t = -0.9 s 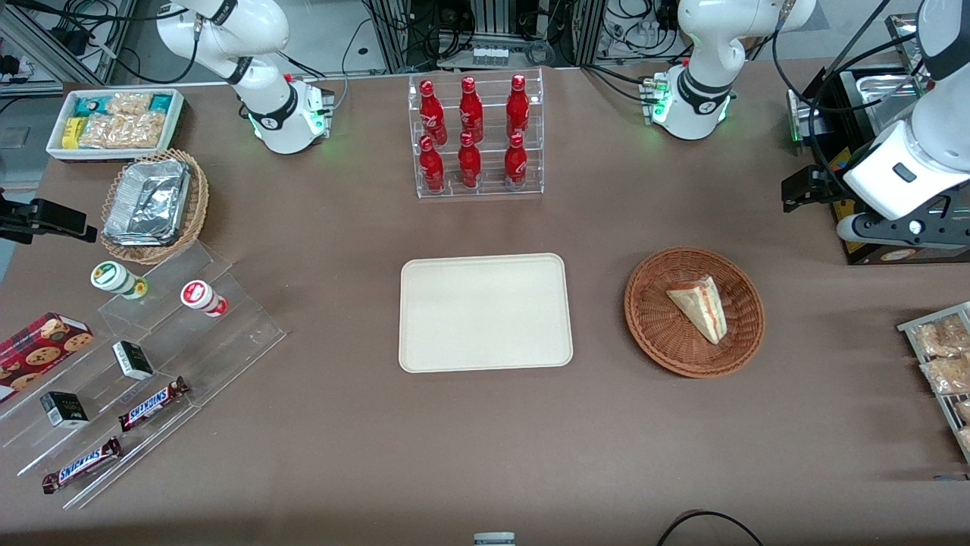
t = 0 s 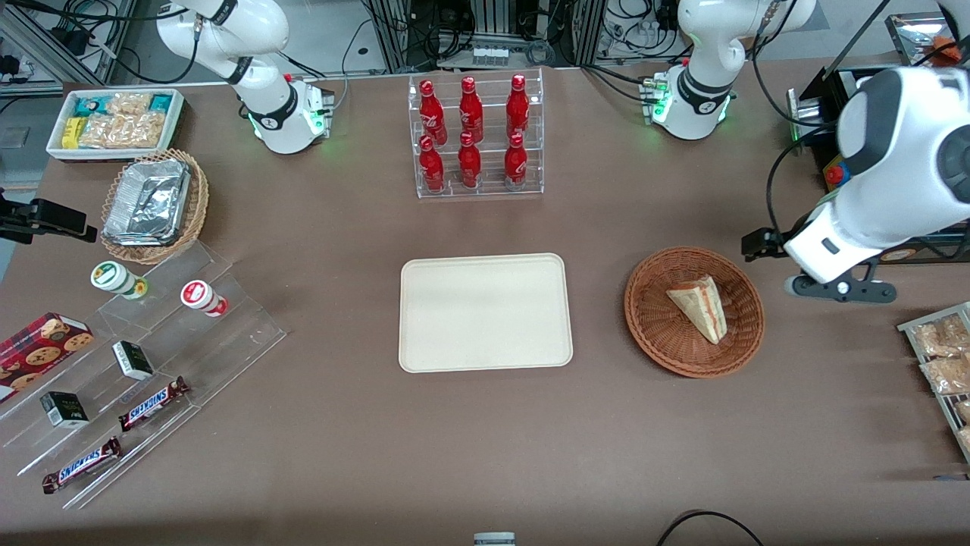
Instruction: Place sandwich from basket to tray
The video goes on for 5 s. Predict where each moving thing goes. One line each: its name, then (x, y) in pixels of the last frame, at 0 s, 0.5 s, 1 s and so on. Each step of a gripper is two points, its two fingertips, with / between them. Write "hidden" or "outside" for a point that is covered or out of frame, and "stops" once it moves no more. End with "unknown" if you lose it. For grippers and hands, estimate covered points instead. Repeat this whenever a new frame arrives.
triangular sandwich: (700, 308) (700, 308) (700, 308) (700, 308) (700, 308) (700, 308) (699, 308) (692, 309) (650, 314) (579, 315) (518, 312)
gripper: (750, 256)/(805, 261) (727, 274)/(776, 277) (714, 286)/(758, 278) (705, 293)/(738, 271) (699, 295)/(726, 267) (690, 302)/(716, 274) (687, 298)/(705, 280) (697, 287)/(704, 282) (649, 292)/(655, 289) (573, 291)/(580, 289) (509, 285)/(516, 284)

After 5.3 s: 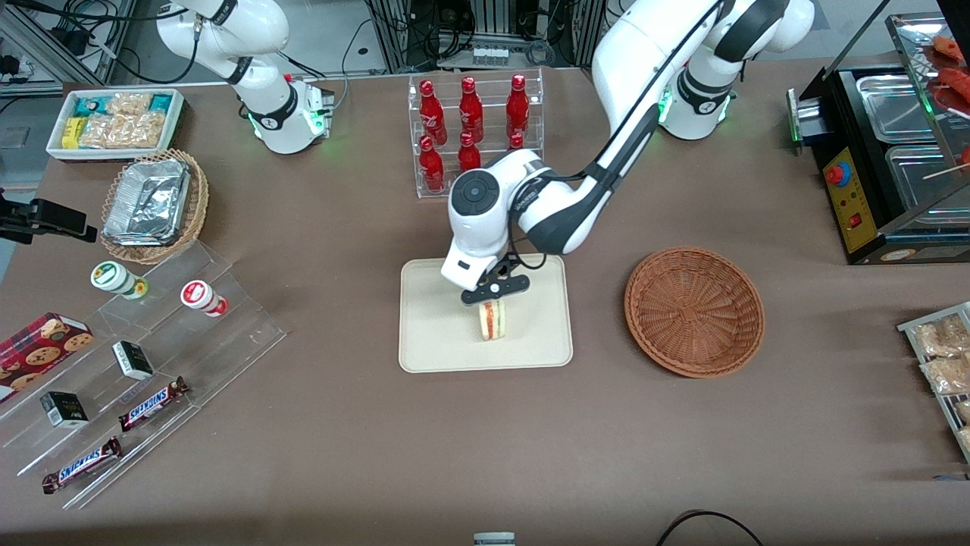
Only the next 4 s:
gripper: (487, 284)/(493, 282) (484, 290)/(489, 288) (486, 291)/(491, 289) (473, 289)/(480, 286) (453, 297)/(487, 283) (481, 294)/(528, 279) (581, 316)/(631, 303) (677, 306)/(732, 304) (737, 267)/(797, 273)

